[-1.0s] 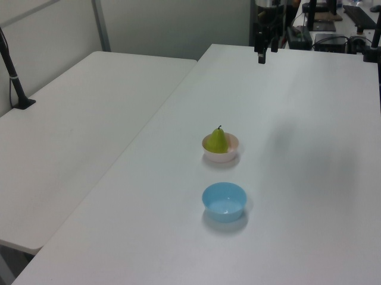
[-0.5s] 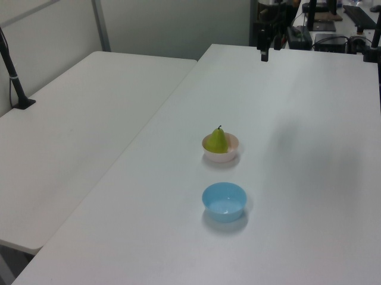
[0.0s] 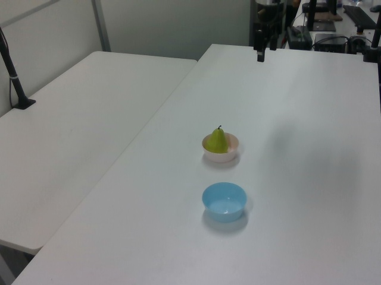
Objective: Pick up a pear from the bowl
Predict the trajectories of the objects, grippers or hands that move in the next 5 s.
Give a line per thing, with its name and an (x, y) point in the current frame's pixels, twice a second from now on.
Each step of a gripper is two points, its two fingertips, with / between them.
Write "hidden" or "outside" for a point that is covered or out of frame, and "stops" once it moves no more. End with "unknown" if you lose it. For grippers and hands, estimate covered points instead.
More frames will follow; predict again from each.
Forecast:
green pear: (217, 142) (217, 142) (217, 142) (217, 143) (217, 143) (216, 143) (211, 128) (231, 95) (251, 91) (259, 109) (263, 116)
gripper: (272, 51)/(261, 62) (251, 76)/(243, 89) (230, 113)/(223, 128) (221, 135)/(214, 149) (221, 137)/(215, 151) (220, 137)/(215, 150) (216, 121)/(210, 133) (237, 85)/(230, 96) (264, 85)/(259, 95) (266, 106)/(262, 117) (265, 105)/(260, 120)

